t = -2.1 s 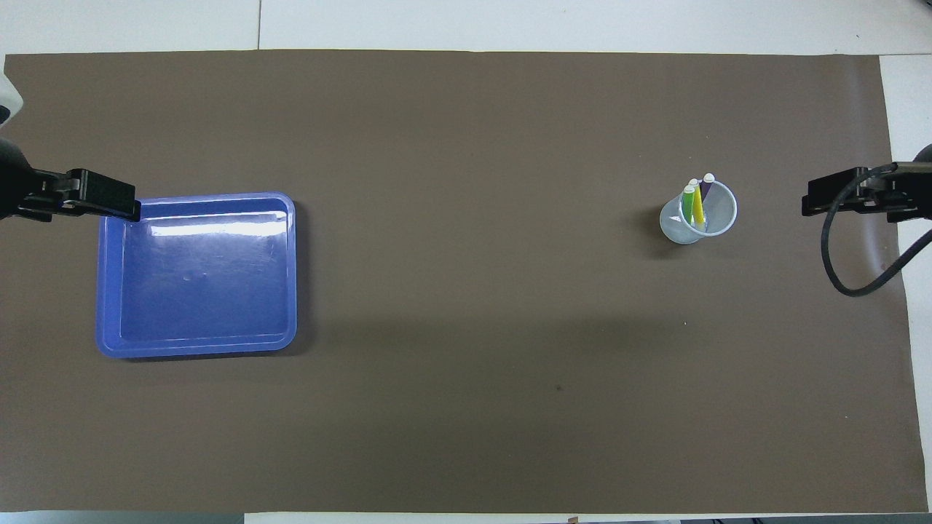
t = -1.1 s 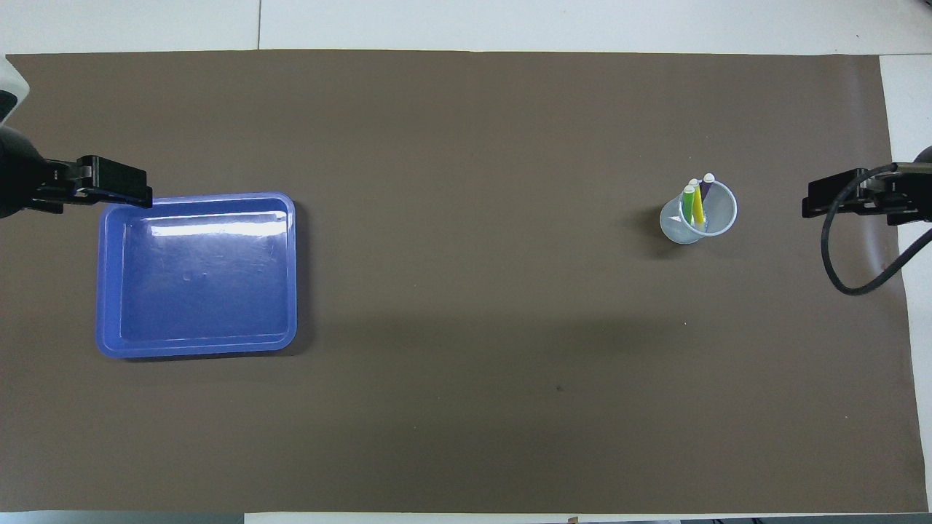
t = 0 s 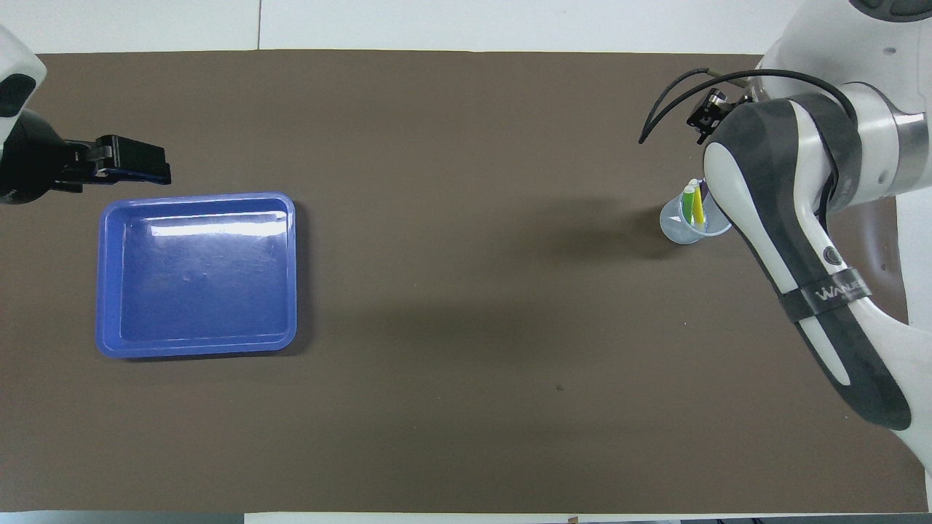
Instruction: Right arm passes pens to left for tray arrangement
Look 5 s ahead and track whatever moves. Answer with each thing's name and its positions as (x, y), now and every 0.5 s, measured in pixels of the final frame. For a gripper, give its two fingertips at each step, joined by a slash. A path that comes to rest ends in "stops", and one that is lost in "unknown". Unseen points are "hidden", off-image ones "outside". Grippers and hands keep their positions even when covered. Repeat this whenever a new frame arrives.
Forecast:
purple pen: (702, 201) hidden hidden hidden hidden hidden (718, 183) (654, 178) (536, 178) (412, 223) (378, 230)
robot's left gripper: (159, 172)/(75, 180) (158, 173)/(75, 182) (157, 184)/(73, 192) (157, 202)/(73, 210) (157, 208)/(73, 216) (163, 214)/(79, 221) (167, 224)/(82, 231) (202, 228)/(127, 250) (260, 175)/(224, 256) (351, 146)/(349, 243) (366, 168)/(366, 255)
robot's right gripper: (760, 165)/(701, 138) (731, 181)/(686, 161) (735, 189)/(692, 170) (741, 189)/(699, 169) (725, 182)/(714, 177) (734, 172)/(723, 167) (764, 173)/(753, 167) (696, 165)/(687, 154) (558, 173)/(550, 159) (439, 221)/(432, 206) (412, 227)/(405, 211)

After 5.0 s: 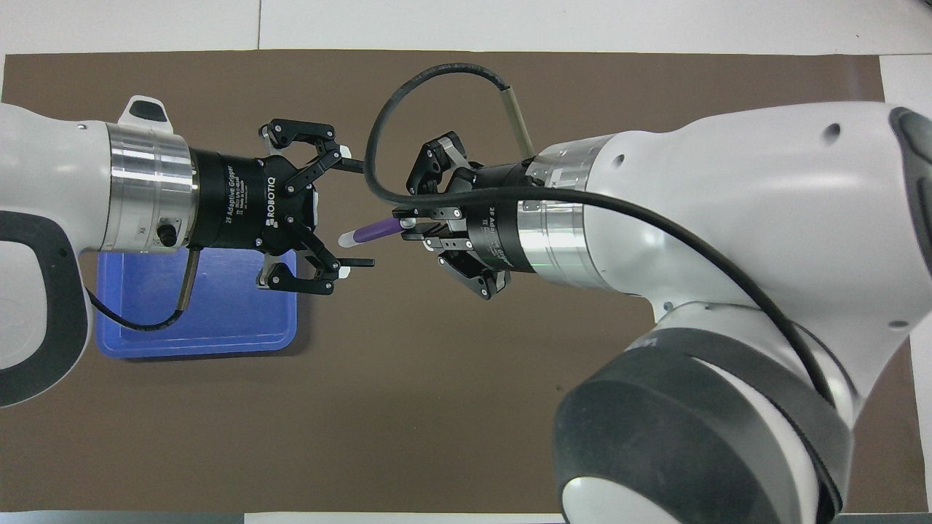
purple pen: (377, 230) (377, 230) (377, 230) (377, 230) (373, 234) (371, 233) (340, 237) (242, 256) (196, 256) (216, 254) (236, 265)
robot's left gripper: (365, 168)/(365, 256) (368, 185)/(367, 267) (373, 201)/(372, 266) (377, 216)/(376, 260) (374, 225)/(374, 242) (374, 226)/(374, 242) (327, 219)/(325, 235) (215, 247)/(206, 255) (199, 236)/(188, 239) (238, 258)/(228, 259) (245, 262)/(235, 263)
robot's right gripper: (412, 227)/(405, 211) (412, 226)/(405, 210) (412, 226)/(405, 210) (411, 227)/(405, 211) (407, 234)/(400, 218) (431, 232)/(415, 196) (555, 243)/(509, 174) (691, 247)/(629, 198) (748, 220)/(681, 189) (766, 207)/(704, 186) (735, 202)/(691, 189)

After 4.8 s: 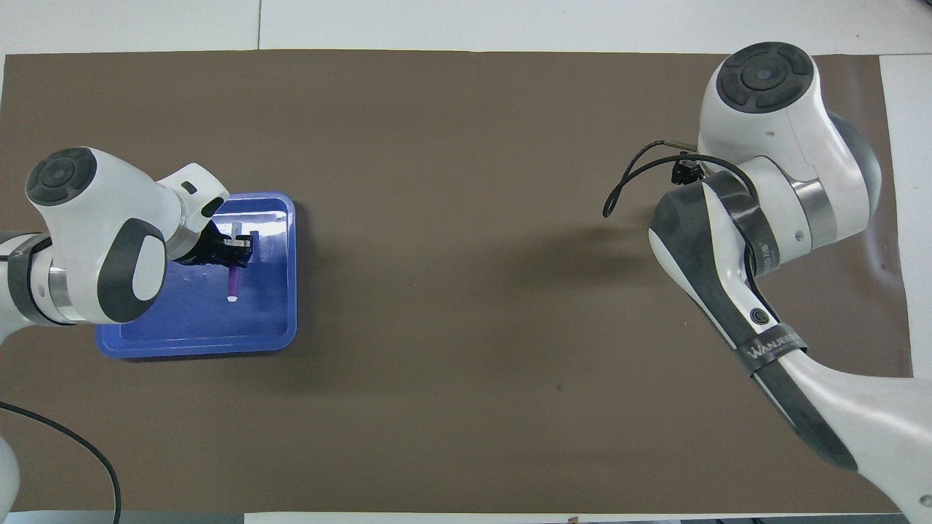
green pen: hidden hidden hidden hidden hidden hidden (703, 183) (664, 186) (530, 171) (420, 170) (375, 198)
robot's left gripper: (242, 259)/(233, 260) (247, 264)/(232, 265) (258, 258)/(208, 263) (230, 225)/(172, 232) (208, 208)/(142, 219) (209, 210)/(140, 233) (213, 206)/(147, 238) (219, 205)/(155, 241) (254, 190)/(210, 261) (294, 170)/(292, 265) (323, 176)/(349, 267)
robot's right gripper: (743, 207)/(696, 192) (725, 195)/(684, 184) (717, 187)/(681, 177) (718, 186)/(682, 176) (706, 182)/(695, 179) (716, 172)/(706, 169) (735, 160)/(723, 155) (666, 157)/(657, 148) (557, 150)/(553, 136) (454, 170)/(453, 154) (423, 192)/(422, 176)

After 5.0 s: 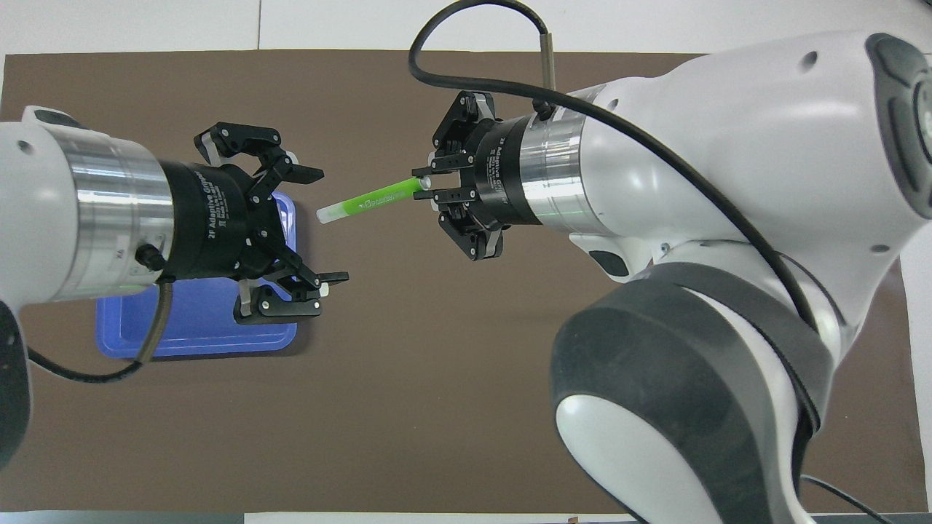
green pen: (373, 199) (371, 201) (371, 201) (371, 201) (371, 200) (370, 192) (359, 180) (290, 175) (233, 198) (188, 243) (189, 263)
robot's left gripper: (326, 175)/(353, 266) (335, 159)/(368, 241) (336, 154)/(370, 233) (345, 163)/(370, 220) (351, 171)/(368, 209) (358, 183)/(365, 201) (348, 176)/(355, 191) (267, 148)/(270, 165) (208, 191)/(203, 203) (180, 231)/(171, 236) (195, 256)/(185, 258)
robot's right gripper: (423, 192)/(421, 176) (423, 192)/(421, 176) (422, 193)/(421, 177) (422, 193)/(421, 177) (422, 193)/(421, 177) (422, 188)/(421, 171) (464, 222)/(450, 162) (623, 231)/(571, 172) (731, 204)/(657, 193) (761, 175)/(692, 187) (748, 164)/(691, 182)

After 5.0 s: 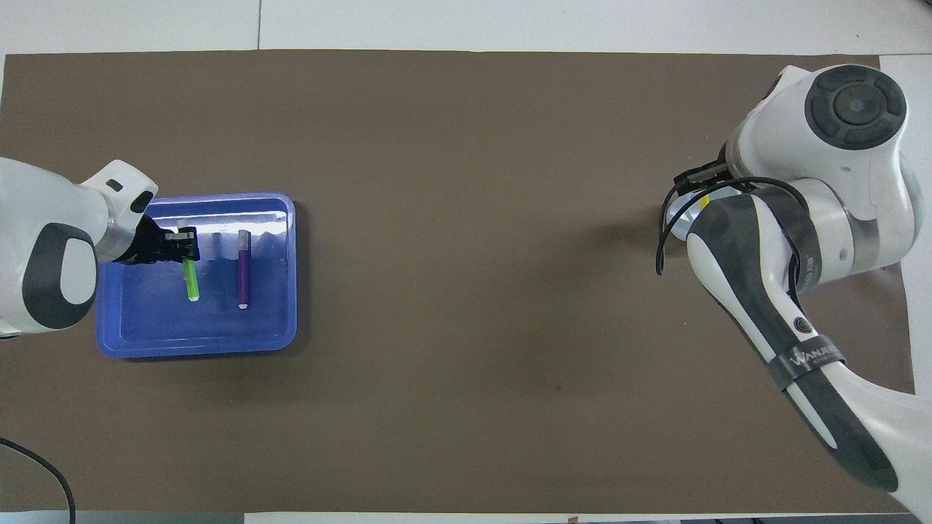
yellow pen: (705, 204) (705, 204) (706, 203) (714, 199) (726, 187) (709, 176) (598, 183) (452, 205) (386, 225) (379, 230) (376, 229)
robot's left gripper: (196, 257)/(186, 259) (196, 264)/(186, 266) (202, 259)/(154, 268) (191, 240)/(139, 250) (194, 232)/(132, 241) (205, 191)/(148, 236) (268, 159)/(241, 238) (314, 127)/(325, 214) (365, 162)/(381, 241) (364, 185)/(379, 259) (367, 196)/(379, 255)
robot's right gripper: (747, 164)/(690, 182) (719, 173)/(686, 184) (717, 173)/(695, 180) (714, 172)/(703, 176) (742, 145)/(730, 149) (693, 137)/(681, 135) (566, 159)/(558, 150) (471, 190)/(465, 178) (424, 216)/(419, 203) stops

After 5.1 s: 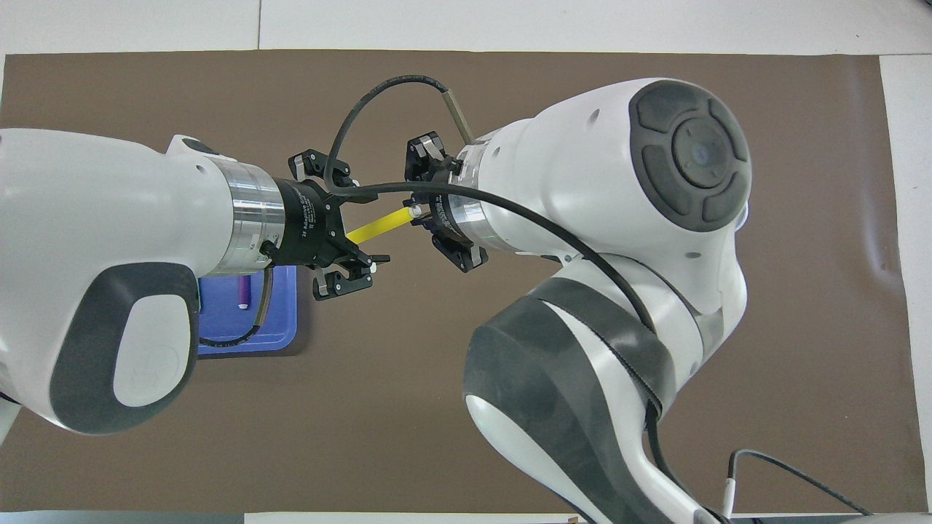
yellow pen: (376, 229) (376, 228) (374, 227) (374, 227) (340, 219) (132, 244) (98, 243) (131, 253) (140, 260) (154, 266) (154, 266)
robot's left gripper: (368, 197)/(379, 254) (372, 212)/(379, 243) (372, 218)/(375, 233) (371, 218)/(374, 232) (280, 207)/(278, 221) (127, 231)/(120, 240) (110, 242)/(99, 245) (138, 255)/(128, 256) (147, 264)/(137, 265) (160, 261)/(116, 265) (160, 227)/(102, 229)
robot's right gripper: (421, 214)/(415, 201) (421, 214)/(415, 201) (420, 215)/(414, 202) (460, 215)/(434, 166) (610, 190)/(554, 143) (764, 185)/(696, 165) (889, 180)/(809, 169) (922, 210)/(836, 201) (898, 211)/(812, 206) (894, 215)/(809, 206) (890, 216)/(804, 208)

